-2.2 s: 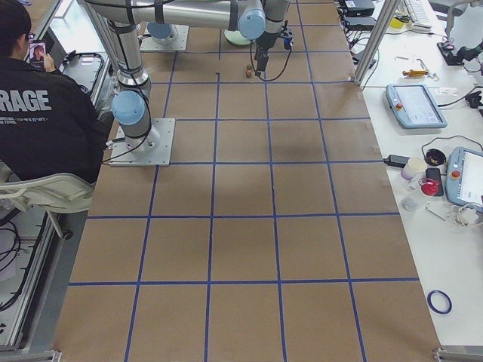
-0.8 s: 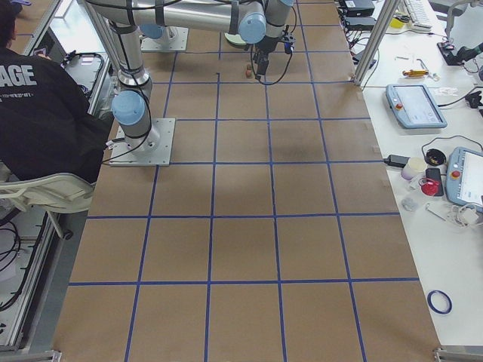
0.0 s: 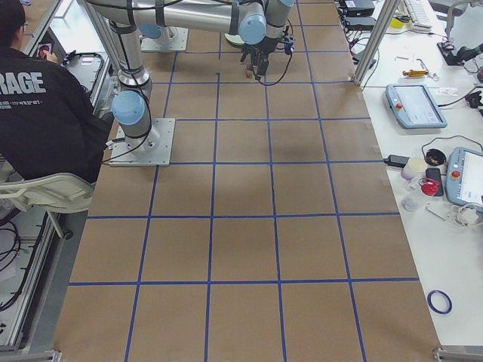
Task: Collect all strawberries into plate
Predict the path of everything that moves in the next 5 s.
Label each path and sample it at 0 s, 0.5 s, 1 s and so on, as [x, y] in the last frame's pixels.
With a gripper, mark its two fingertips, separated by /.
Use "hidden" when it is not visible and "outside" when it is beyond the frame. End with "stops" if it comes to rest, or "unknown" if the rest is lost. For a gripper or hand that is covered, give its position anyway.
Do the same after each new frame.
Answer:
robot's left gripper: [242, 61]/[250, 70] [246, 63]/[250, 67] [254, 55]/[257, 58] [250, 34]/[251, 38] [242, 21]/[241, 27] [247, 19]/[246, 31] [254, 30]/[256, 40] [257, 47]/[261, 55] [252, 60]/[258, 68] [248, 67]/[254, 75] [248, 72]/[251, 76]

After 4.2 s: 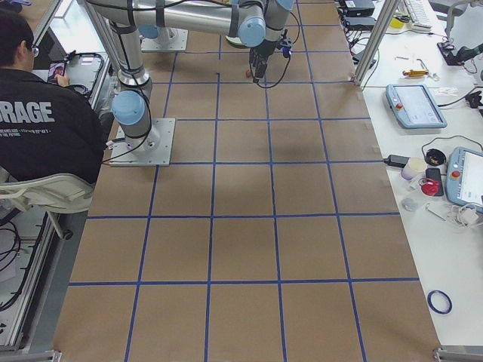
robot's left gripper: [251, 63]/[257, 71] [248, 69]/[252, 76] [248, 72]/[251, 76] [252, 65]/[254, 69] [256, 48]/[257, 52] [255, 32]/[255, 36] [250, 30]/[250, 34] [250, 25]/[248, 35] [262, 13]/[261, 24] [269, 2]/[267, 13] outside/[264, 3]

